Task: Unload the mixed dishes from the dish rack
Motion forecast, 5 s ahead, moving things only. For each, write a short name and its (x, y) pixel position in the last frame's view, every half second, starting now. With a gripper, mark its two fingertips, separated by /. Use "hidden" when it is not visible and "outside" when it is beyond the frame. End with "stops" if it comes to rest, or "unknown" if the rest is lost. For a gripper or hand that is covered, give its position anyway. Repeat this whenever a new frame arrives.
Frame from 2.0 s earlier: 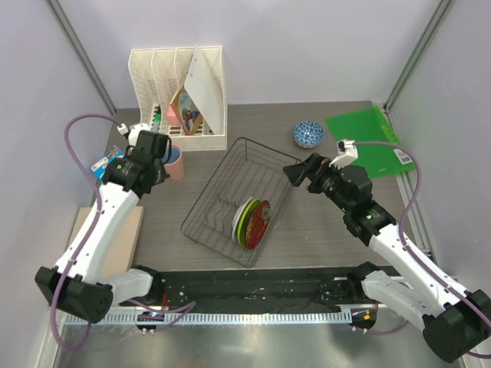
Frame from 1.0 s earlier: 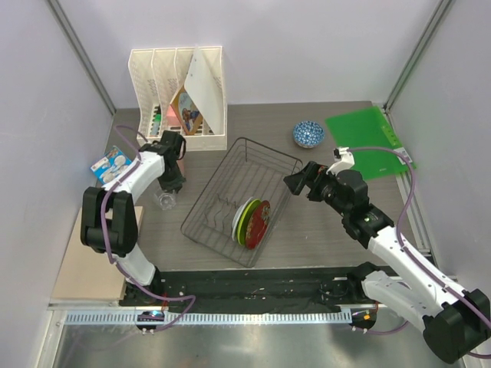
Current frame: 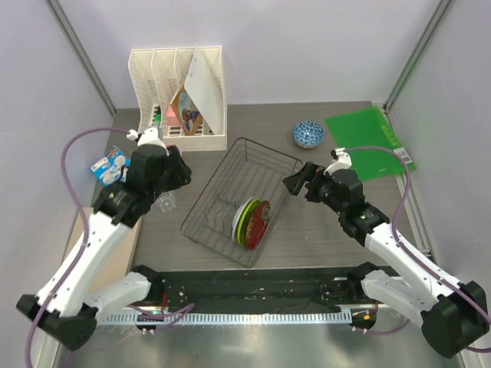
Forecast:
red floral plate: (258, 225) (258, 225) hidden hidden hidden hidden hidden hidden (254, 201) (259, 187) (283, 185)
robot's left gripper: (176, 174)/(189, 170) (221, 206)/(231, 209) (249, 216)/(257, 221) (249, 214)/(255, 217) (249, 216)/(259, 221) (250, 218)/(261, 224) (252, 223)/(260, 228) (251, 225)/(252, 225) (247, 210)/(248, 210) (221, 169)/(222, 169) (266, 182)/(266, 182)
robot's right gripper: (285, 180)/(306, 185) (284, 184)/(303, 189) (286, 186)/(305, 192) (286, 188)/(306, 193) (286, 190)/(306, 195) (286, 190)/(306, 196) (286, 191)/(306, 196) (286, 191)/(305, 197) (286, 190)/(305, 196) (296, 171)/(314, 174) (295, 175)/(312, 177)

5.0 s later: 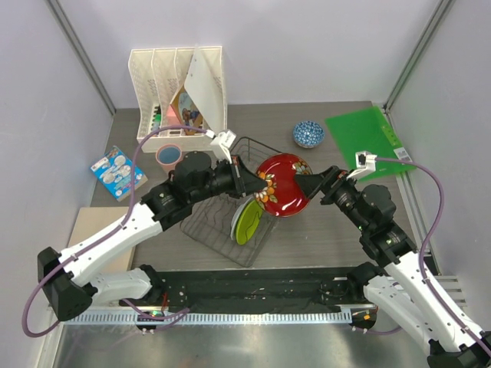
red floral plate: (283, 185) (285, 181) (305, 175) (339, 164) (358, 158) (356, 153) (352, 154) stops
robot's left gripper: (266, 182)/(266, 182) (264, 179)/(265, 179) (217, 150)/(239, 147) (198, 169)/(220, 165) (195, 177)/(217, 175) (186, 177)/(210, 175) (189, 178)/(212, 177) (197, 183)/(221, 182) (229, 201)/(241, 204) (238, 210)/(253, 216) (237, 211)/(250, 216)
robot's right gripper: (295, 175)/(312, 177) (300, 170)/(301, 170) (316, 176)/(317, 177) (359, 168)/(360, 169) (378, 159)/(378, 160) (373, 154)/(374, 155) (367, 156)/(371, 165) (350, 175)/(351, 184) (318, 160)/(323, 164) (312, 176)/(317, 180) (311, 177)/(315, 181)

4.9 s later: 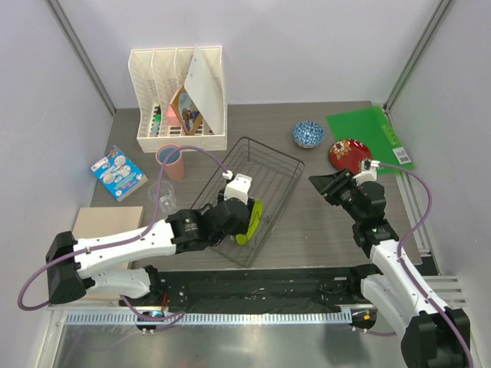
lime green plate: (249, 222) (249, 222) (250, 222) (251, 220) (260, 213) (254, 195) (253, 177) (271, 174) (283, 178) (291, 171) (319, 160)
robot's left gripper: (237, 211)/(250, 216) (243, 217)/(255, 223) (243, 219)/(251, 222) (239, 219)/(240, 219) (239, 211)/(240, 211) (246, 203)/(246, 204) (225, 176)/(226, 176) (255, 176)/(256, 176) (265, 177)/(266, 176) (252, 162)/(271, 156) (203, 169)/(221, 161)
robot's right gripper: (311, 177)/(315, 181) (310, 178)/(315, 182) (310, 181)/(315, 185) (310, 182)/(314, 187) (311, 182)/(315, 186) (311, 182)/(316, 186) (312, 167)/(317, 170) (304, 161)/(309, 164) (299, 165)/(303, 168) (298, 169)/(298, 170) (340, 156)/(340, 158)

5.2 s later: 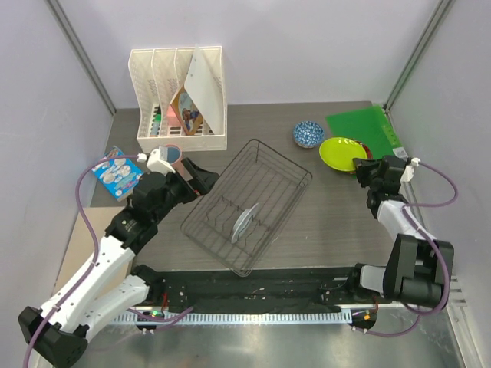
lime green plate: (343, 154) (363, 134) (352, 152) stops
white plate: (245, 223) (245, 223) (245, 223) (245, 223) (245, 223) (245, 223) (245, 223) hidden hidden (234, 196) (251, 169)
robot's left gripper: (197, 183)/(217, 174) (196, 194)/(216, 184) (200, 199)/(220, 188) (202, 200)/(222, 189) (205, 201)/(225, 191) (208, 197)/(230, 191) (227, 212)/(253, 227) (230, 216)/(242, 223) (232, 216)/(233, 217) (221, 193)/(222, 193) (239, 167)/(240, 167)
robot's right gripper: (356, 161)/(356, 162) (376, 140)/(376, 142) (364, 158)/(364, 159) (362, 158)/(366, 168) (363, 164)/(367, 173) (343, 163)/(346, 170) (341, 151)/(345, 157) (333, 167)/(336, 173) (332, 168)/(335, 174) (331, 167)/(334, 173) (315, 161)/(319, 168)

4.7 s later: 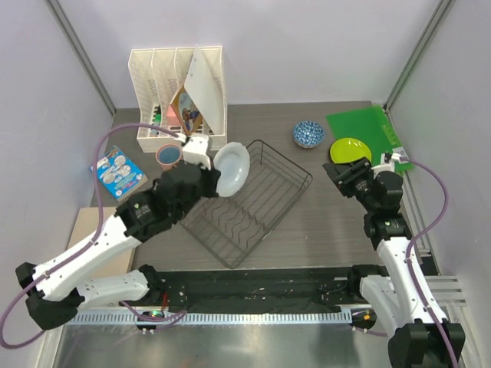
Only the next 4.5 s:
white plate: (231, 169) (270, 169) (289, 167) (325, 158) (356, 157) (355, 140) (351, 147) (351, 152) stops
robot's left gripper: (219, 172)/(220, 172) (264, 171)/(265, 171) (273, 167)/(273, 167) (237, 154)/(257, 149) (195, 173)/(218, 170) (188, 186)/(211, 183) (191, 189)/(215, 187) (197, 191)/(220, 188) stops
robot's right gripper: (325, 165)/(329, 172) (309, 160)/(313, 166) (289, 168)/(291, 169) (306, 165)/(308, 167) (359, 162)/(361, 165) (357, 143)/(358, 147) (352, 151)/(354, 156) (359, 153)/(366, 161) (364, 159)/(372, 167) (351, 121)/(359, 129)

